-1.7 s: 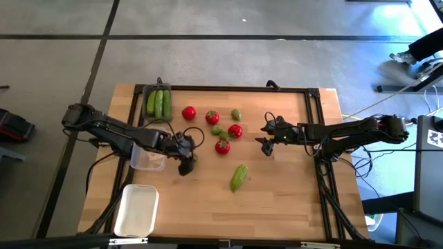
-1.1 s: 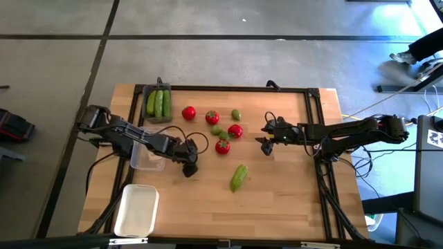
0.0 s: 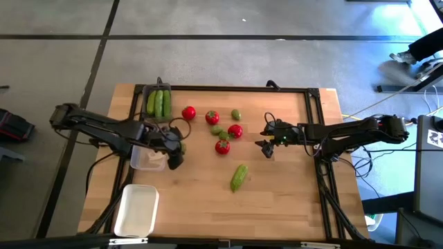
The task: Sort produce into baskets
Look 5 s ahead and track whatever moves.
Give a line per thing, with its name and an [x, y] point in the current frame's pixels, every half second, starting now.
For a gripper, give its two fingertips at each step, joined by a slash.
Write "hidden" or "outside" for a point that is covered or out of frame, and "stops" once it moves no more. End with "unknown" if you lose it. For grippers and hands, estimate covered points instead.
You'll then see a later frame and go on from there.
small green fruit: [181, 147] hidden hidden hidden hidden [158, 146] stops
robot's left gripper: [181, 148]/[184, 154] [159, 144]/[164, 149] [156, 142]/[161, 147] [155, 142]/[161, 147] [159, 139]/[166, 146] [185, 121]/[190, 130] [185, 110]/[192, 118] [184, 109]/[193, 117] [180, 105]/[193, 116] [181, 104]/[194, 113] [185, 105]/[198, 114]

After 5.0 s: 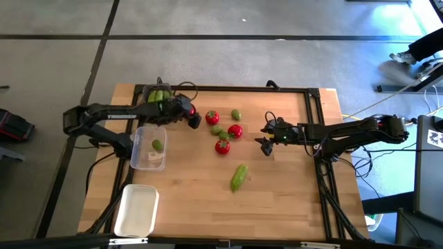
red tomato: [188, 113] [189, 113] [191, 114] [192, 114] [194, 117] [190, 130] [181, 156] [166, 176] [152, 183] [147, 191] [147, 196]
robot's left gripper: [185, 105]/[198, 114] [184, 104]/[197, 111] [185, 109]/[197, 117] [186, 111]/[196, 117] [190, 113]/[199, 120] [188, 124]/[195, 134] [181, 154]/[184, 165] [164, 174]/[169, 184] [147, 181]/[153, 192] [141, 189]/[148, 200] [144, 188]/[149, 201]

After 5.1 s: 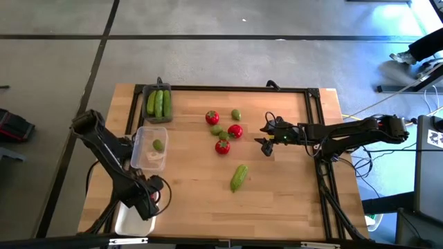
light green cucumber: [239, 178] [239, 178] [239, 178] [239, 178] [239, 178] [239, 178] [239, 178] [239, 178] [239, 176] [238, 168] [237, 161]
robot's left gripper: [144, 188]/[149, 201] [142, 185]/[148, 201] [144, 188]/[149, 206] [153, 179]/[159, 197] [169, 170]/[174, 187] [185, 163]/[188, 181] [187, 158]/[191, 176] stops
robot's right gripper: [256, 139]/[260, 131] [255, 141]/[259, 133] [255, 141]/[259, 133] [255, 141]/[259, 133] [255, 141]/[259, 133] [255, 141]/[259, 133] [253, 151]/[255, 142] [246, 170]/[244, 160] [238, 179]/[236, 169] [236, 175]/[236, 165] [234, 163]/[236, 153]

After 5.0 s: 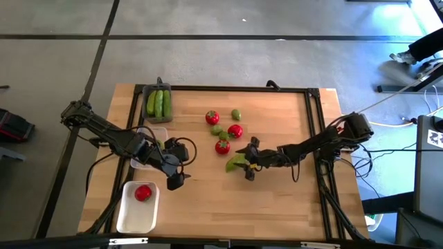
light green cucumber: [237, 161] [237, 161] [236, 161] [235, 161] [234, 161] [233, 161] [231, 154] [228, 147] [225, 145] stops
robot's left gripper: [188, 157]/[190, 176] [188, 157]/[190, 176] [188, 157]/[190, 176] [188, 157]/[190, 176] [189, 156]/[191, 175] [192, 157]/[194, 175] [200, 150]/[203, 169] [208, 139]/[210, 159] [219, 135]/[221, 156] [225, 139]/[228, 156] [226, 140]/[228, 149]
robot's right gripper: [234, 163]/[236, 153] [233, 163]/[235, 152] [238, 166]/[241, 150] [240, 168]/[242, 153] [240, 164]/[240, 157] [239, 163]/[240, 157] [238, 157]/[238, 152] [236, 150]/[237, 144] [231, 147]/[232, 140] stops

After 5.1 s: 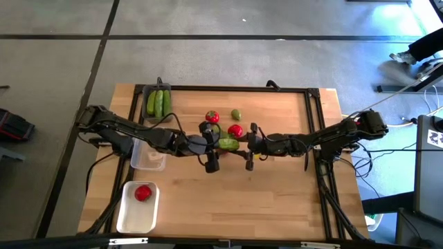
light green cucumber: [224, 144] [220, 141] [198, 127] [177, 111] [167, 104] [163, 104] stops
robot's left gripper: [226, 140]/[228, 149] [221, 137]/[224, 147] [199, 122]/[204, 131] [177, 106]/[185, 111] [170, 100]/[179, 105] [162, 100]/[171, 104] [162, 98]/[170, 102] [159, 96]/[170, 102] [160, 97]/[172, 104] [170, 99]/[182, 107] [194, 107]/[203, 117]
robot's right gripper: [230, 149]/[231, 141] [234, 150]/[236, 138] [238, 153]/[240, 142] stops

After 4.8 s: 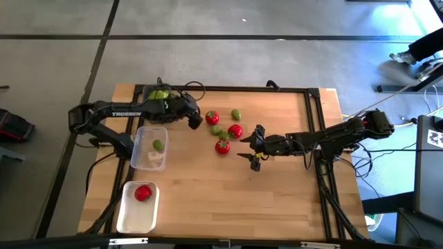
red tomato with green stem: [212, 118] [212, 118] [212, 118] hidden hidden hidden [211, 127] [201, 146] [186, 173] [163, 190] [147, 193]
robot's left gripper: [187, 103]/[197, 113] [201, 109]/[211, 118] [208, 110]/[217, 118] [207, 111]/[216, 119] [209, 114]/[216, 120] [212, 114]/[218, 121] [211, 120]/[216, 128] [202, 140]/[205, 150] [188, 166]/[188, 176] [164, 184]/[168, 193] [148, 196]/[153, 205]

